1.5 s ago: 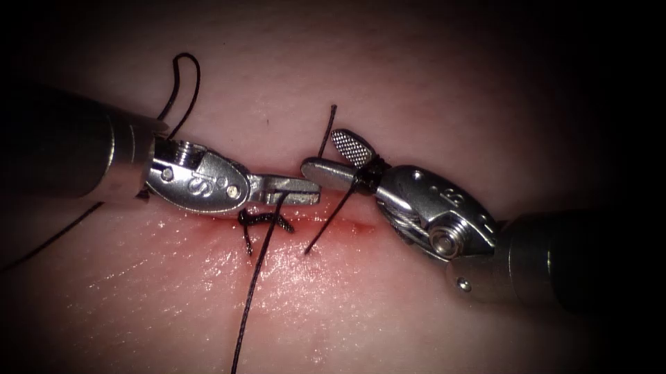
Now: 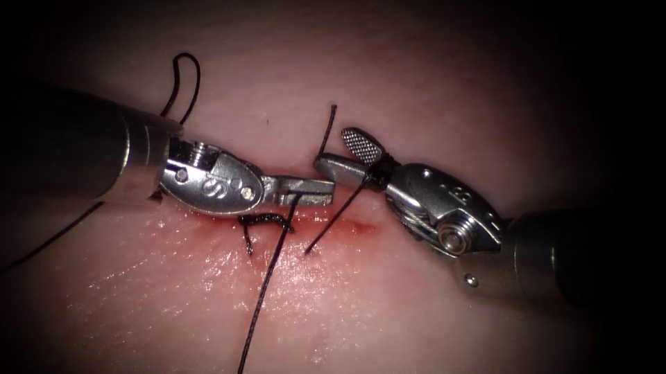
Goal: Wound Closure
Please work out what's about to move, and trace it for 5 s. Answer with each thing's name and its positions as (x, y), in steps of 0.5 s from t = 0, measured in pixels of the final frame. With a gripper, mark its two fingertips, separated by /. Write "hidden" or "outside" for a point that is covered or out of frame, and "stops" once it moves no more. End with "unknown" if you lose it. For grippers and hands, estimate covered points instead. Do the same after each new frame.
black suture thread: (283, 234) (288, 229) (289, 226) (289, 223) (289, 222) (287, 225) (285, 227) (280, 227) (271, 222) (255, 216) (239, 209)
left gripper: (333, 187)/(332, 199) (339, 180)/(337, 193) (341, 175)/(339, 188) (342, 171)/(340, 183) (341, 170)/(339, 182) (338, 174)/(336, 186) (335, 177)/(333, 190) (328, 180)/(326, 192) (316, 180)/(314, 192) (309, 155)/(307, 167) (301, 129)/(300, 142)
right gripper: (316, 162)/(344, 131) (318, 145)/(345, 117) (315, 138)/(341, 113) (311, 133)/(336, 112) (311, 130)/(332, 112) (315, 128)/(331, 115) (320, 126)/(329, 117) (319, 128)/(324, 122) (309, 137)/(314, 130) (300, 161)/(305, 154) (290, 185)/(296, 178)

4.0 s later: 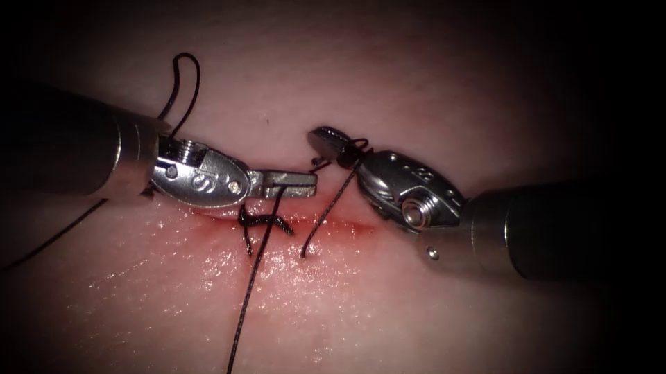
black suture thread: (271, 222) (255, 216) (239, 209) (226, 204) (228, 203) (228, 203) (196, 181) (193, 181) (194, 179) (198, 176) (200, 175)
left gripper: (316, 180)/(314, 192) (309, 155)/(307, 167) (301, 129)/(300, 142) (296, 108)/(296, 120) (303, 102)/(303, 114) (307, 96)/(307, 108) (311, 43)/(311, 54) (313, 24)/(313, 36) (324, 13)/(324, 24) (332, 3)/(332, 14) (331, 1)/(331, 7)
right gripper: (309, 137)/(314, 130) (300, 161)/(305, 154) (290, 185)/(296, 178) (282, 209)/(289, 202) (279, 232)/(286, 225) (280, 252)/(287, 246) (265, 310)/(275, 301) (259, 319)/(268, 312) (262, 325)/(272, 317) (273, 326)/(283, 319) (279, 332)/(289, 326)

